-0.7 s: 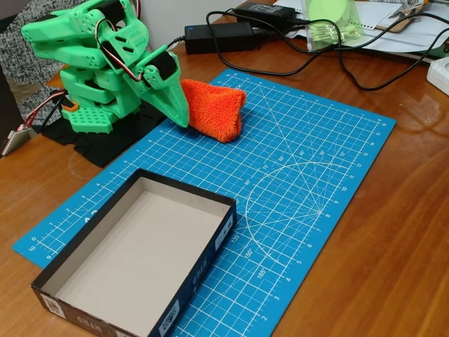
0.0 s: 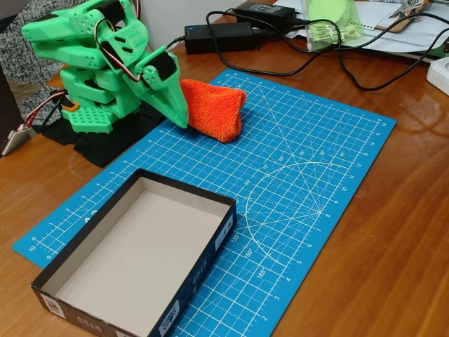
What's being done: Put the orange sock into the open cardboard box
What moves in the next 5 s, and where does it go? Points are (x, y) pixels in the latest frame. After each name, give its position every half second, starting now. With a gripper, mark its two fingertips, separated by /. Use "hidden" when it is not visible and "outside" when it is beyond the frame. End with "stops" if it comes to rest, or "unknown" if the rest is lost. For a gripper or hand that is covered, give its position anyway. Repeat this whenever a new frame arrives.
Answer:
orange sock: (208, 109) (208, 109) (209, 109) (210, 111) (211, 112) (210, 109) (225, 98) (190, 132) (140, 179) (124, 208) (131, 226)
gripper: (185, 126)/(185, 126) (202, 91)/(202, 91) (200, 53)/(219, 35) (172, 97)/(187, 80) (204, 128)/(221, 110) (198, 129)/(212, 114) (217, 120)/(219, 118) (203, 118)/(206, 117) (129, 185)/(132, 185) (100, 233)/(102, 234) (120, 239)/(123, 239)

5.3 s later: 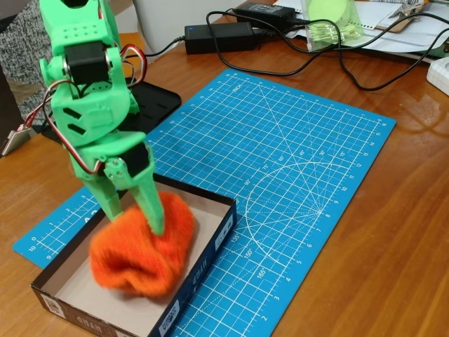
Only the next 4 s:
orange sock: (142, 245) (142, 258) stops
gripper: (125, 233)/(153, 239) (149, 145)/(165, 143) (184, 123)/(184, 123) (180, 131)/(180, 131) (180, 131)/(180, 131) (178, 132)/(178, 132) (177, 133)/(177, 133) (174, 135)/(174, 135) unknown

